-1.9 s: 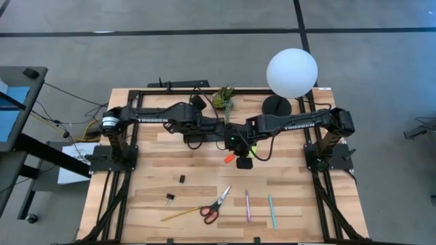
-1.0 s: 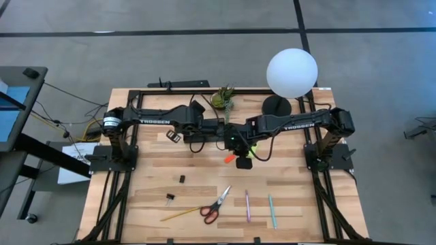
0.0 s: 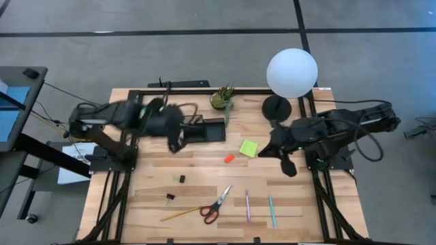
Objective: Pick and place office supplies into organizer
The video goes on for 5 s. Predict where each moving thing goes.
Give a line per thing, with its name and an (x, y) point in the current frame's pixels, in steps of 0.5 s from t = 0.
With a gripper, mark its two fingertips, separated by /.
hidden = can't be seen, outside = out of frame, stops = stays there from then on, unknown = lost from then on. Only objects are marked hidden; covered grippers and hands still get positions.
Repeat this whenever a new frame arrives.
robot's left gripper: (180, 124)/(182, 127) (186, 149)/(188, 151) (193, 156)/(195, 159) (208, 170)/(207, 174) (200, 201)/(200, 203) (188, 205)/(188, 208) (187, 206)/(188, 211) (186, 207)/(187, 214) (186, 210)/(188, 217) (190, 195)/(190, 195) (202, 163)/(203, 164)
robot's right gripper: (259, 155)/(259, 155) (264, 168)/(263, 168) (278, 202)/(277, 202) (279, 207)/(279, 207) (276, 203)/(276, 203) (268, 193)/(268, 193) (265, 188)/(265, 188) stops

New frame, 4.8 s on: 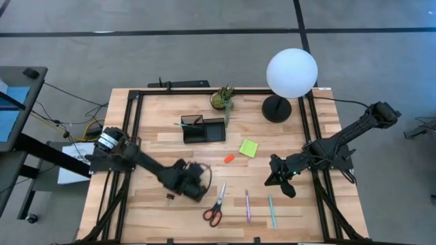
yellow pencil: hidden hidden hidden hidden hidden hidden (193, 165) (204, 170) (210, 177) (213, 181) (213, 181)
robot's left gripper: (196, 171)/(197, 172) (207, 161)/(207, 161) (209, 161)/(209, 161) (211, 161)/(211, 161) (191, 136)/(191, 136) (175, 125)/(175, 125) (176, 130)/(176, 130) (176, 133)/(176, 133) (185, 145)/(185, 145) (208, 179)/(210, 182) (212, 180)/(216, 185)
robot's right gripper: (265, 185)/(265, 185) (263, 183)/(263, 183) (257, 171)/(257, 171) (239, 159)/(239, 158) (217, 161)/(216, 156) (199, 162)/(198, 157) (203, 166)/(202, 161) (202, 179)/(200, 174) (207, 172)/(205, 167) (231, 157)/(229, 154) (245, 155)/(243, 152)

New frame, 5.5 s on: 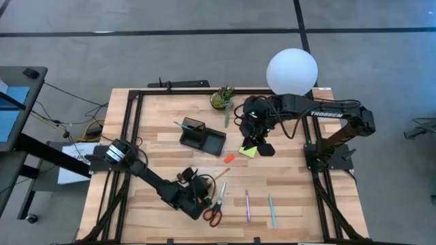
robot's left gripper: (209, 178)/(212, 183) (204, 184)/(207, 188) (202, 186)/(205, 191) (204, 187)/(204, 187) (204, 187)/(204, 187) (203, 187)/(203, 187) (202, 185)/(202, 185) (202, 184)/(202, 185) (203, 181)/(203, 181) stops
robot's right gripper: (245, 150)/(243, 147) (245, 150)/(244, 147) (245, 150)/(244, 147) (244, 150)/(243, 148) (234, 164)/(232, 161) (230, 168)/(229, 165) (221, 172)/(219, 170) (220, 174)/(216, 168) (219, 176)/(214, 167) (215, 175)/(212, 169) (215, 177)/(212, 172)

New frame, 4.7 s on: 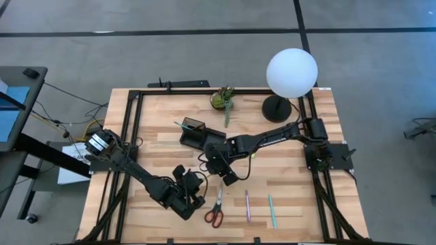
yellow pencil: (206, 178) (206, 177) hidden hidden hidden hidden hidden (183, 107) (183, 106) (184, 104) (184, 103)
robot's left gripper: (203, 180)/(203, 180) (204, 179)/(204, 179) (204, 178)/(204, 178) (204, 177)/(204, 178) (204, 168)/(207, 171) (185, 142)/(188, 144) (159, 109)/(160, 110) (161, 103)/(164, 105) (173, 94)/(183, 100) (189, 98)/(196, 103) (189, 96)/(190, 97)
robot's right gripper: (214, 174)/(211, 170) (215, 175)/(212, 170) (215, 177)/(213, 172) (214, 173)/(213, 172) (213, 169)/(213, 168) (210, 152)/(210, 152) (191, 123)/(191, 123) (182, 116)/(182, 115) (183, 117)/(183, 116) (183, 115)/(183, 114) (184, 110)/(184, 110)

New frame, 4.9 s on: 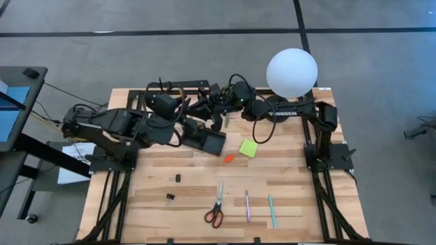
yellow pencil: (185, 103) (184, 102) (179, 101) hidden hidden hidden hidden hidden (204, 123) stops
robot's left gripper: (187, 96)/(190, 98) (187, 94)/(187, 94) (181, 90)/(181, 90) (193, 106)/(193, 106) (200, 108)/(200, 108) (200, 112)/(200, 113) (204, 118)/(208, 120) (200, 112)/(205, 115) (193, 104)/(195, 108) (187, 111)/(188, 115) (205, 133)/(206, 139)
robot's right gripper: (184, 111)/(184, 110) (185, 107)/(184, 105) (203, 116)/(197, 112) (240, 134)/(233, 131) (254, 142)/(246, 140) (254, 143)/(246, 141) (254, 143)/(247, 141) (254, 143)/(247, 141) (264, 160)/(259, 160) (285, 150)/(284, 145) (283, 172)/(283, 167)

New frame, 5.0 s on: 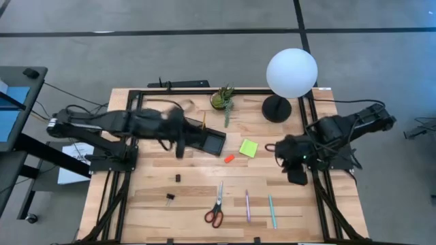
purple pen: (248, 206) (248, 206) (248, 206) (248, 206) (250, 203) (253, 197) (252, 185) (252, 180) (253, 178) stops
robot's left gripper: (205, 133)/(206, 139) (238, 172)/(235, 179) (258, 192)/(254, 197) (252, 198)/(247, 202) (246, 196)/(242, 200) (243, 191)/(243, 192) (244, 181)/(244, 181) (244, 175)/(244, 176) (245, 177)/(245, 177) (246, 176)/(246, 176) (246, 171)/(246, 176)
robot's right gripper: (283, 172)/(283, 167) (286, 180)/(289, 176) (287, 178)/(290, 173) (302, 170)/(305, 166) (307, 175)/(309, 171) (310, 178)/(313, 173) (299, 187)/(300, 182) (278, 191)/(279, 187) (271, 178)/(272, 174) (262, 178)/(263, 174) (261, 176)/(262, 172)

